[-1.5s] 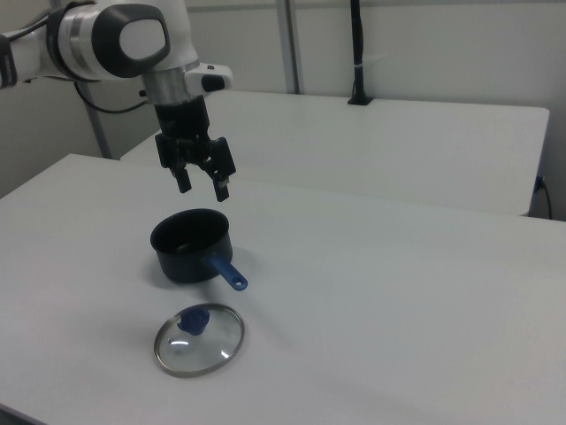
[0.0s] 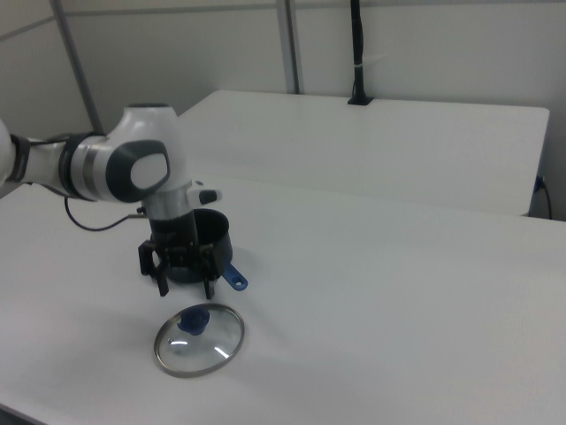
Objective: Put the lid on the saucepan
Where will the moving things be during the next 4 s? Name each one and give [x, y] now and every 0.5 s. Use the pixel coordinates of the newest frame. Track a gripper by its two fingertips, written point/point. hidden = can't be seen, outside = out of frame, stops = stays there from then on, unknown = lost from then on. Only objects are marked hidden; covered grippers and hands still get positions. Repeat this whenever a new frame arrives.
glass lid with blue knob: [199, 340] [200, 337] [201, 333] [190, 297] [177, 255] [177, 238] [179, 226] [186, 227] [189, 228]
robot gripper: [164, 294]/[210, 297] [171, 306]/[211, 307] [178, 318]/[212, 316] [170, 283]/[202, 281] [159, 241]/[190, 240] [160, 223]/[187, 224] [163, 209]/[185, 213] [171, 212]/[192, 215] [174, 212]/[195, 216]

